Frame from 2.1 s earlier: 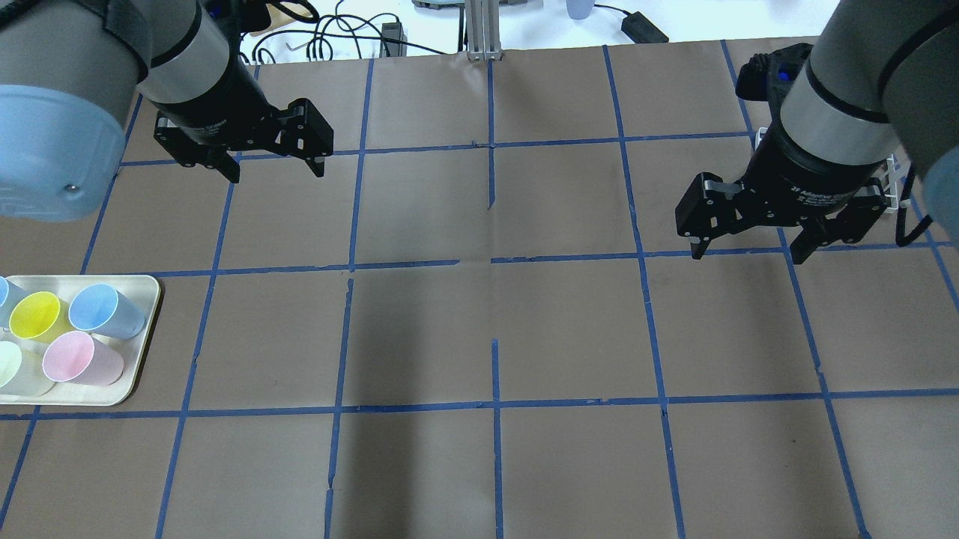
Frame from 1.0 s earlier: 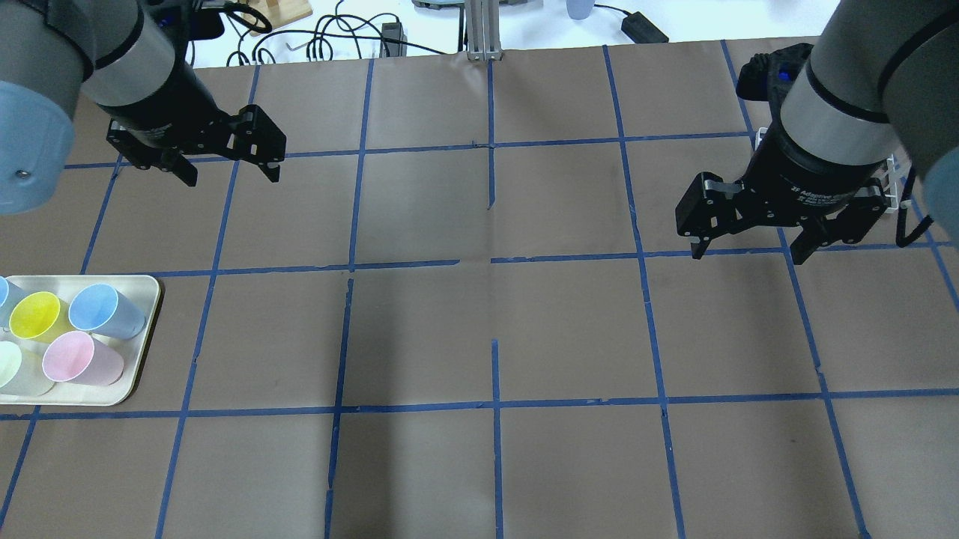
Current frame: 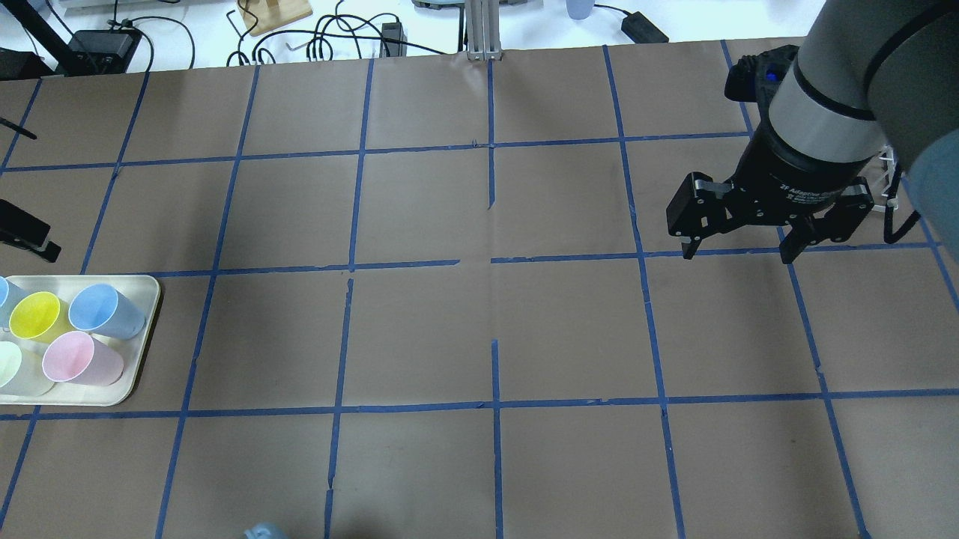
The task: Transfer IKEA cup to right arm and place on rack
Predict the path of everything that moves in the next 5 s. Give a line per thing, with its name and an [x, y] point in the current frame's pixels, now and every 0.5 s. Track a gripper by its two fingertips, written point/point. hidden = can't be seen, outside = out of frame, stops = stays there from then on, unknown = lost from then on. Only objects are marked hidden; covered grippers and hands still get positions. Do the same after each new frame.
white plastic cup: hidden hidden hidden hidden hidden hidden hidden hidden hidden [60, 268] [202, 236]
robot's left gripper: outside/[52, 255] outside outside outside outside outside outside outside outside [29, 265]/[30, 265] [187, 236]/[188, 235]
robot's right gripper: [690, 251]/[779, 256] [688, 253]/[776, 257] [688, 264]/[776, 268] [690, 273]/[777, 277] [688, 276]/[776, 280] [674, 270]/[759, 277] [631, 241]/[709, 258] [549, 197]/[613, 233] [521, 153]/[557, 210] [531, 145]/[542, 207] [527, 128]/[528, 195]

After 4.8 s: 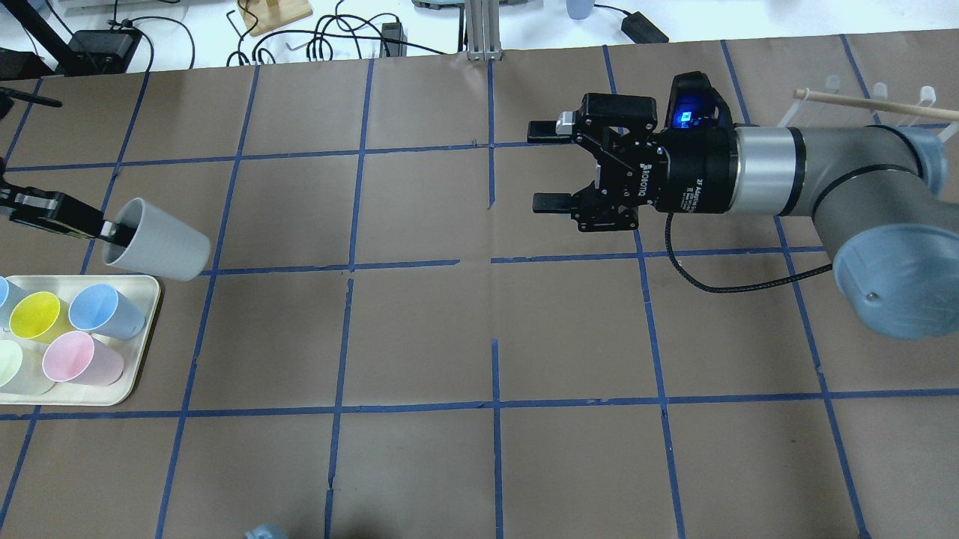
white plastic cup: [156, 241] [301, 222] [405, 192] [459, 167] [474, 173] [480, 175] stops
robot's left gripper: [139, 241]/[140, 241] [285, 231]/[285, 230] [391, 209]/[391, 208] [446, 190]/[446, 188] [462, 196]/[463, 194] stops
robot's right gripper: [528, 135]/[533, 200] [521, 122]/[519, 190] [517, 132]/[514, 194] [514, 135]/[512, 196] [504, 132]/[501, 197] [497, 129]/[493, 198] [501, 132]/[496, 202] [512, 121]/[502, 195] [513, 137]/[504, 208] [510, 145]/[502, 215] [502, 151]/[496, 205]

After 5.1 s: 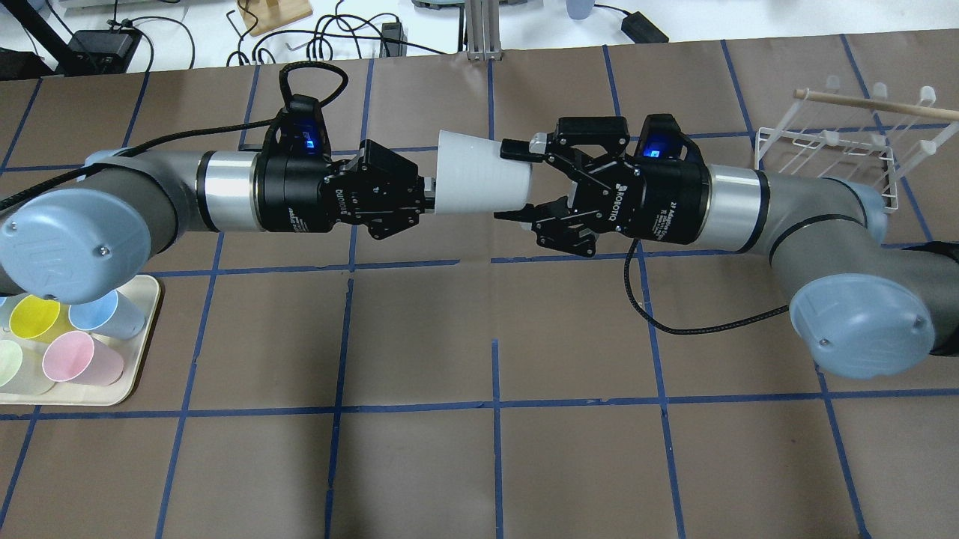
white plastic cup: [482, 174] [480, 172] [488, 163] [514, 151] [565, 162] [647, 193] [777, 210] [828, 167] [836, 139] [840, 133] [843, 133]
robot's left gripper: [468, 199]/[468, 197] [467, 206]/[469, 191] [440, 216]/[444, 154] [374, 220]/[396, 161] [310, 226]/[363, 192] [275, 209]/[345, 201] [248, 174]/[323, 164] [262, 142]/[339, 138] stops
robot's right gripper: [502, 151]/[496, 205] [502, 148]/[496, 203] [505, 143]/[499, 198] [536, 125]/[526, 181] [575, 135]/[580, 187] [644, 168]/[676, 204] [765, 196]/[816, 203] [815, 159]/[867, 152] [822, 131]/[871, 122] [820, 113]/[868, 104] [835, 121]/[882, 114]

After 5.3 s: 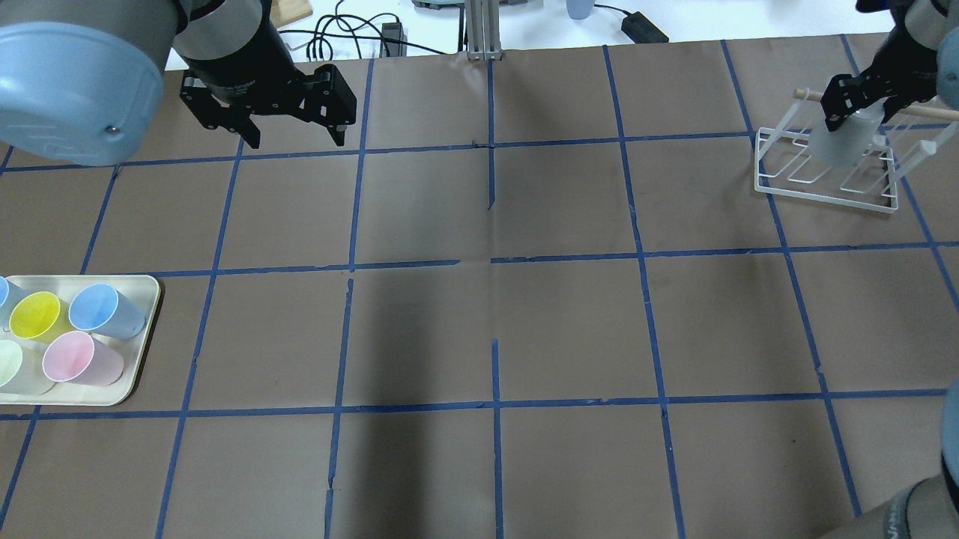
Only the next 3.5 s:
white plastic cup: [845, 133] [837, 140] [828, 148] [817, 156] stops
robot's right gripper: [833, 125]/[878, 118] [824, 130]/[868, 124] [818, 137]/[860, 131] [809, 141]/[854, 135] [813, 133]/[875, 125] [782, 128]/[853, 127] [669, 160]/[746, 161] [647, 214]/[728, 212]

